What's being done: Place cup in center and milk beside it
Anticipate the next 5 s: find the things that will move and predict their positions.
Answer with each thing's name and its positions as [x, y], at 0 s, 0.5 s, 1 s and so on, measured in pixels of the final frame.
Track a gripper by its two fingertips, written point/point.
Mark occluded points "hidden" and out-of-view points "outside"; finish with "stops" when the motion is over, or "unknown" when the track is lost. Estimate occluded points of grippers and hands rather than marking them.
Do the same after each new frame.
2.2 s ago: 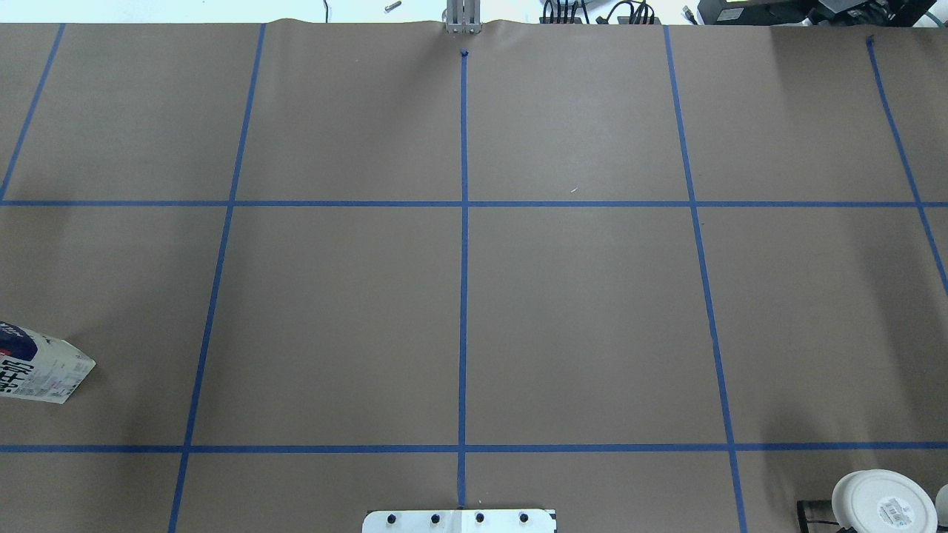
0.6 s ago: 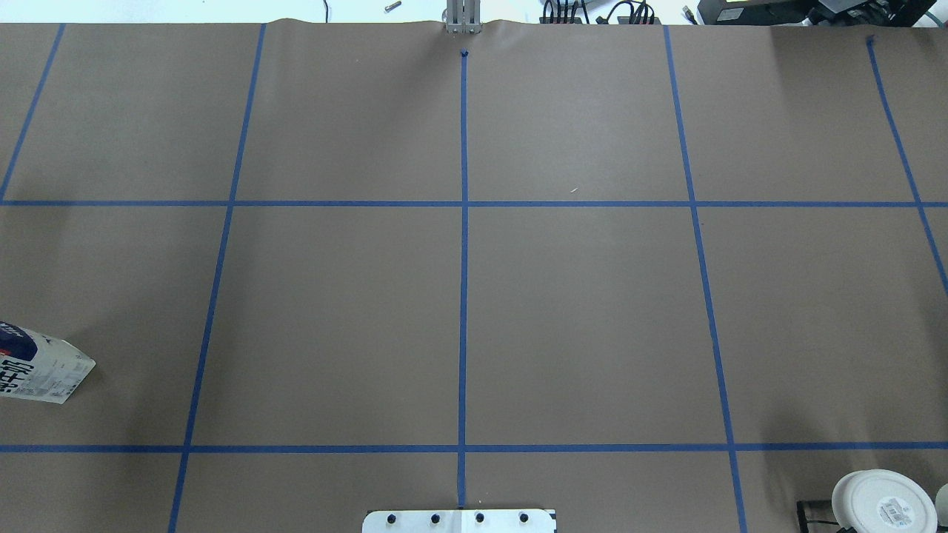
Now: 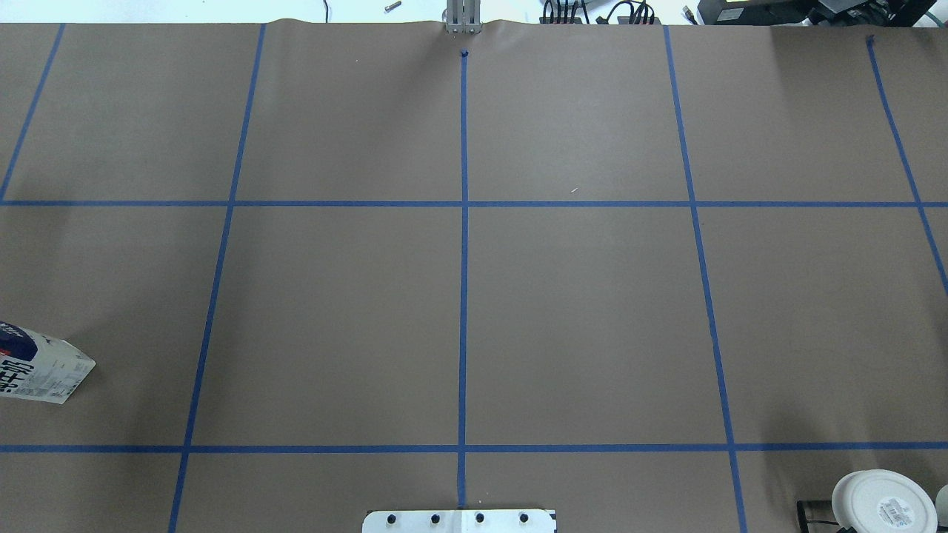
white mug: hidden hidden hidden hidden [938, 206] [855, 98] [646, 94] [507, 133] [474, 157] [475, 164] [477, 167]
robot's right gripper: outside outside outside outside outside [900, 86]/[921, 90] [677, 90]/[699, 88] [532, 135]/[553, 138] [495, 162]/[515, 168] [487, 172]/[517, 181] [512, 152]/[566, 169]

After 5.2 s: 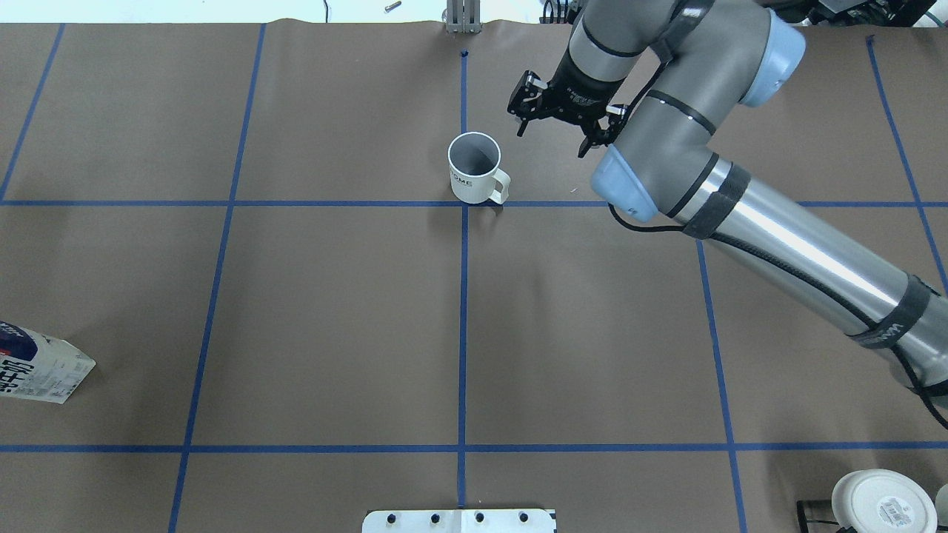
blue and white milk carton: [37, 364] [37, 364] [37, 364] [37, 364] [37, 364] [38, 364] [39, 363] [40, 363] [52, 336] [110, 256] [230, 160]
robot's left gripper: outside outside outside outside outside outside outside outside outside [39, 232]/[70, 235] [202, 126]/[237, 124]
robot's right gripper: [526, 134]/[581, 153] [626, 101]/[683, 119] [699, 99]/[756, 112] [718, 105]/[775, 116] [719, 108]/[776, 119] [719, 115]/[776, 126] [718, 119]/[774, 129] [717, 120]/[774, 130] [717, 122]/[773, 132] stops

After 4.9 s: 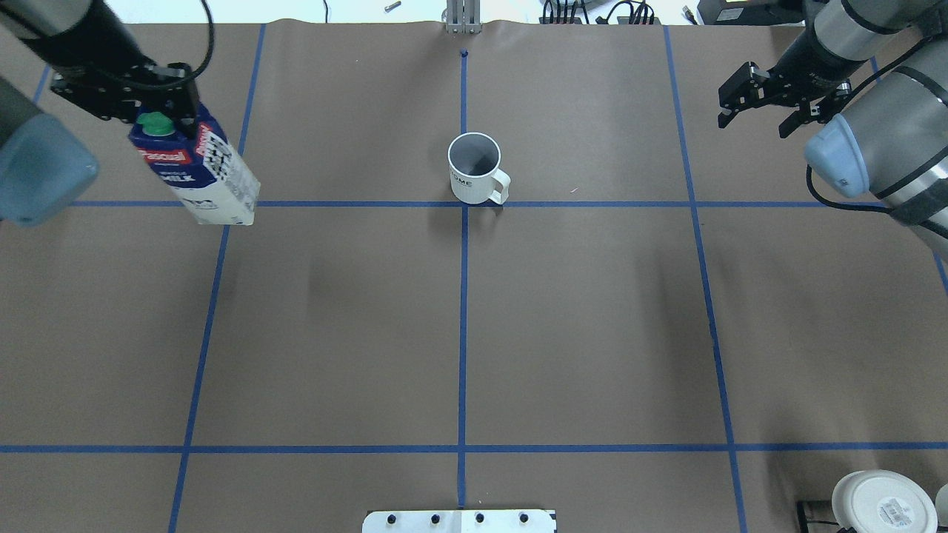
blue and white milk carton: [197, 166] [326, 145] [391, 145] [416, 153] stops
robot's left gripper: [154, 135]/[190, 135] [300, 117]/[332, 112] [366, 121]/[395, 116] [392, 136]/[420, 131] [377, 125]/[433, 115] [207, 95]/[280, 89] outside outside outside outside outside
robot's right gripper: [722, 125]/[778, 133] [725, 122]/[782, 131] [726, 122]/[782, 131] [726, 121]/[783, 130] [726, 120]/[783, 126] [789, 116]/[843, 109] [911, 119]/outside outside outside stops

